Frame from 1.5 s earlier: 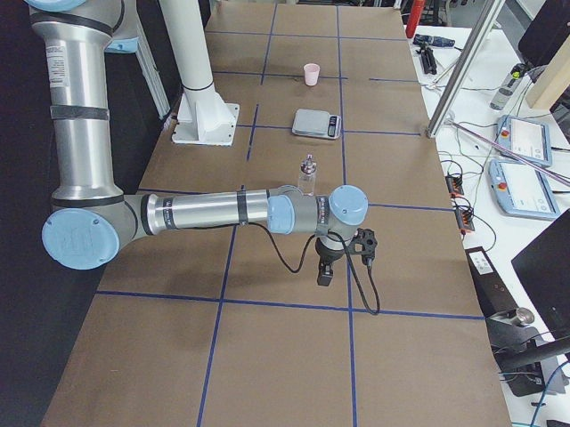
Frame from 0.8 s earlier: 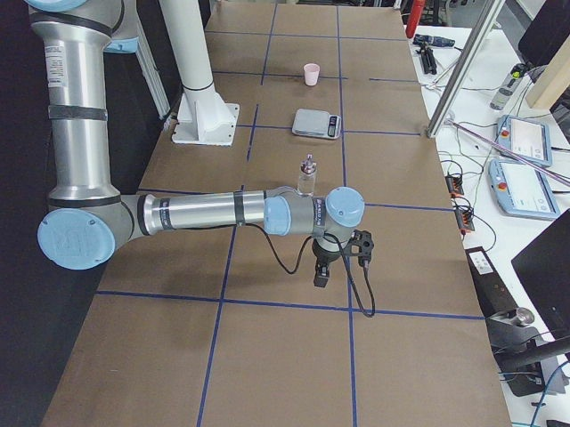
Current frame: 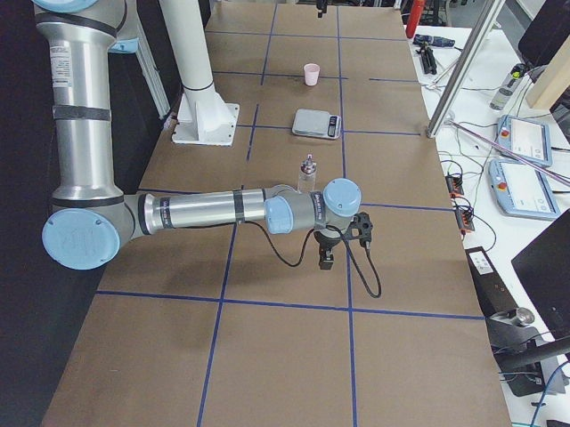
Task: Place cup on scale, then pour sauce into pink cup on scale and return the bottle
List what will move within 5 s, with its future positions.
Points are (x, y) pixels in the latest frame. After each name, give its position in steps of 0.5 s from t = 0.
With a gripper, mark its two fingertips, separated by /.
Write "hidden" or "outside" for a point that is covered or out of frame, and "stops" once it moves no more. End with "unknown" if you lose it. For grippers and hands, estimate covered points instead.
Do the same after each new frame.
pink cup: (312, 75) (312, 75) (312, 75) (312, 75) (312, 76) (313, 80) (314, 84) (315, 89) (316, 97) (316, 105) (316, 110)
robot's left gripper: (323, 18)/(319, 22) (311, 50)/(307, 55) (313, 59)/(309, 65) (315, 62)/(312, 69) (315, 67)/(312, 72) (313, 70)/(313, 71) (316, 71)/(316, 71) (315, 87)/(315, 87) (315, 102)/(315, 102) (315, 105)/(315, 105) (316, 95)/(316, 101)
robot's right gripper: (321, 235)/(323, 263) (323, 226)/(325, 254) (323, 228)/(324, 255) (323, 228)/(324, 255) (323, 228)/(324, 255) (322, 229)/(324, 256) (324, 224)/(326, 251) (325, 219)/(328, 245) (324, 218)/(328, 244) (324, 218)/(328, 244) (320, 210)/(324, 235)

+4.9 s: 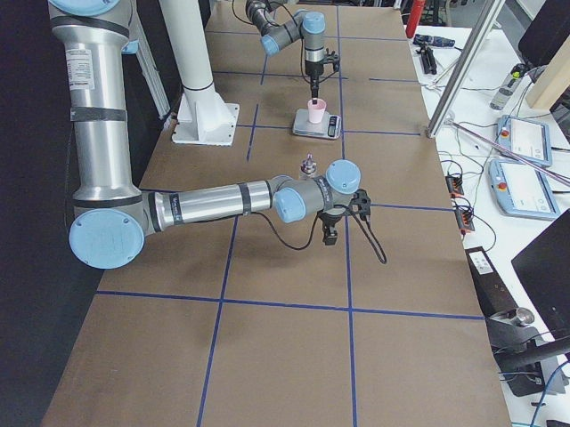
robot's left gripper: (315, 100)/(315, 104) (326, 77)/(326, 82) (334, 63)/(335, 67) (329, 54)/(330, 57) (328, 52)/(328, 55) stops
robot's right gripper: (322, 214)/(326, 239) (311, 198)/(315, 222) (290, 186)/(293, 208) (286, 173)/(287, 194) (286, 170)/(286, 189) (294, 171)/(294, 190) (300, 173)/(299, 191) (303, 175)/(302, 193) (303, 177)/(303, 194) (304, 179)/(304, 196) (307, 181)/(308, 198)

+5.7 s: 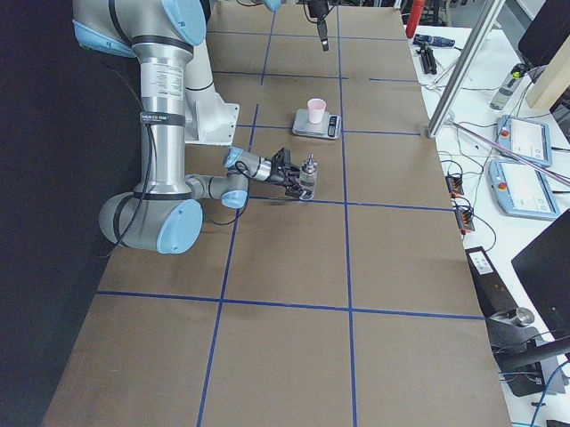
clear glass sauce bottle with metal spout: (307, 179) (314, 160) (321, 142) (328, 124) (326, 117) (323, 117) (321, 120) (319, 125) (321, 124) (324, 123) (327, 122)
robot's right gripper: (311, 180)/(312, 193) (322, 165)/(324, 176) (327, 152)/(330, 159) (330, 133)/(333, 137) (328, 127)/(332, 129) (324, 132)/(330, 130) (321, 133)/(327, 128) (320, 137)/(326, 130) (323, 137)/(329, 129) (325, 136)/(332, 126) (328, 133)/(335, 122)

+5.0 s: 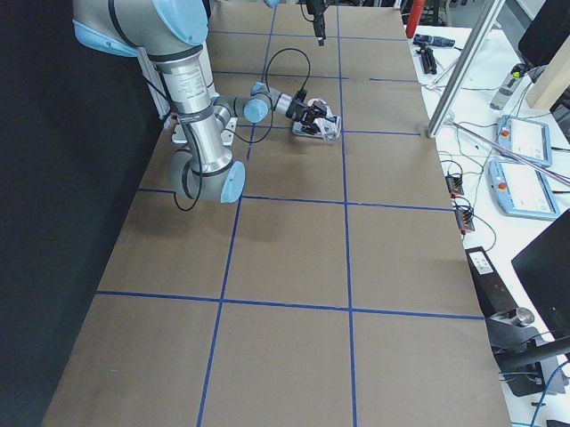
clear glass sauce bottle with metal spout: (327, 122) (328, 119) (329, 117) (330, 113) (330, 110) (330, 108) (327, 109) (323, 114) (319, 119) (317, 140) (316, 158)
robot's right gripper: (328, 133)/(335, 122) (331, 131)/(337, 119) (333, 128)/(339, 114) (335, 123)/(340, 108) (335, 120)/(340, 105) (334, 117)/(340, 102) (331, 120)/(337, 108) (328, 120)/(333, 115) (321, 126)/(324, 133) (320, 142)/(319, 154) (320, 162)/(318, 174)

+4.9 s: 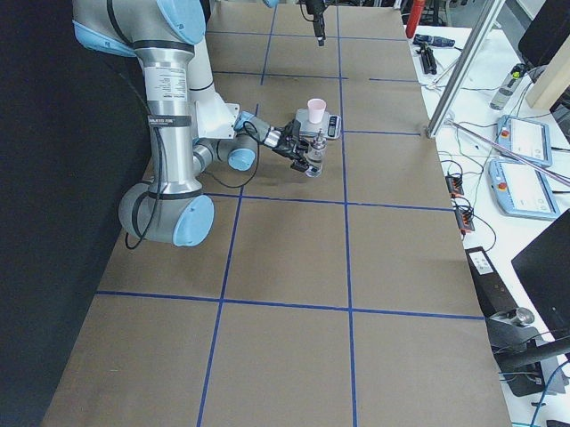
clear glass sauce bottle with metal spout: (316, 156) (316, 164) (315, 173) (313, 177) (310, 179) stops
robot's right gripper: (320, 158)/(318, 170) (321, 170)/(318, 183) (321, 177)/(319, 189) (319, 179)/(316, 191) (315, 183)/(312, 196) (313, 184)/(310, 196) (312, 182)/(309, 194) (310, 180)/(306, 196) (302, 177)/(298, 194) (287, 176)/(284, 193) (277, 190)/(274, 209)

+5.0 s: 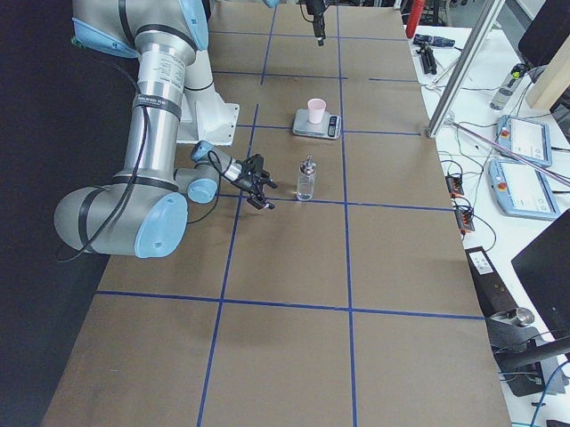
robot's left gripper: (324, 41)/(321, 47) (330, 32)/(326, 40) (340, 17)/(335, 25) (344, 3)/(337, 11) (333, 5)/(327, 12) (324, 7)/(320, 13) (324, 7)/(319, 13) (323, 6)/(320, 12) outside outside outside
robot's right gripper: (277, 190)/(274, 209) (282, 212)/(281, 232) (299, 256)/(302, 280) (332, 285)/(342, 314) (350, 273)/(362, 304) (344, 266)/(354, 297) (342, 264)/(352, 295) (337, 269)/(347, 300) (342, 261)/(351, 292) (336, 263)/(344, 293) (334, 261)/(342, 291)

